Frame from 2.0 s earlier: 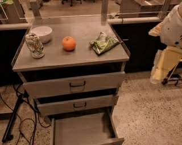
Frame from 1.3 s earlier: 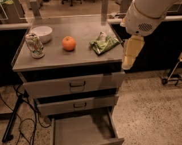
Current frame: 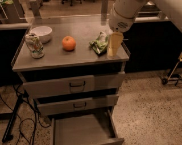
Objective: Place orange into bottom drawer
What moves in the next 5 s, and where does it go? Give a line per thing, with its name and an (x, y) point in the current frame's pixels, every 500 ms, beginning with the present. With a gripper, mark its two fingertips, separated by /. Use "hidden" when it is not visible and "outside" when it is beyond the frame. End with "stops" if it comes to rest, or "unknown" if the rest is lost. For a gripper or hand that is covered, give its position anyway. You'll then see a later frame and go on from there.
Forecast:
robot gripper: (111, 57)/(110, 24) (105, 55)/(105, 24) (96, 52)/(96, 22) (92, 52)/(92, 23) (88, 53)/(87, 25) (81, 50)/(82, 24) (76, 47)/(77, 23) (72, 45)/(73, 22) (70, 48)/(72, 25) (68, 50)/(70, 28) (69, 50)/(70, 29)

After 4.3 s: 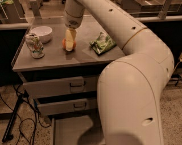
orange: (69, 44) (69, 44) (69, 44) (69, 44) (69, 44) (69, 44) (69, 44) (70, 41) (71, 40) (72, 41) (73, 50)
robot gripper: (69, 50)/(70, 28) (68, 50)/(70, 29) (68, 51)/(70, 31) (68, 53)/(70, 34) (69, 52)/(70, 37) (69, 50)/(70, 39) (69, 50)/(70, 40) (70, 48)/(71, 37) (71, 48)/(71, 36) (72, 49)/(72, 37) (73, 58)/(74, 45)

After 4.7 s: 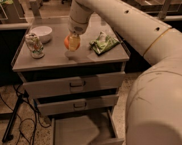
orange: (72, 42) (74, 54) (75, 60) (78, 68) (84, 87) (84, 90) (82, 105) (80, 119) (78, 127) (76, 136) (76, 140)
robot gripper: (72, 50)/(73, 38) (73, 62)/(75, 49) (74, 68)/(76, 54) (77, 77)/(79, 62) (83, 96)/(85, 81) (83, 99)/(84, 84) (81, 113)/(82, 99) (79, 127)/(80, 113) (77, 135)/(79, 122) (75, 143)/(77, 130) (75, 144)/(77, 135)

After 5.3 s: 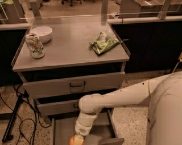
orange: (76, 142) (81, 141) (85, 140) (84, 138) (83, 135) (83, 133) (83, 133) (84, 133) (85, 134) (85, 135) (84, 137)
robot gripper: (76, 144)/(78, 137) (79, 144)/(82, 137) (83, 144)/(86, 135) (81, 143)/(86, 134) (80, 140)/(85, 132) (80, 137)/(85, 130) (80, 137)/(85, 130) (81, 136)/(86, 131) (81, 136)/(86, 132) (81, 137)/(86, 134) (80, 138)/(86, 135)

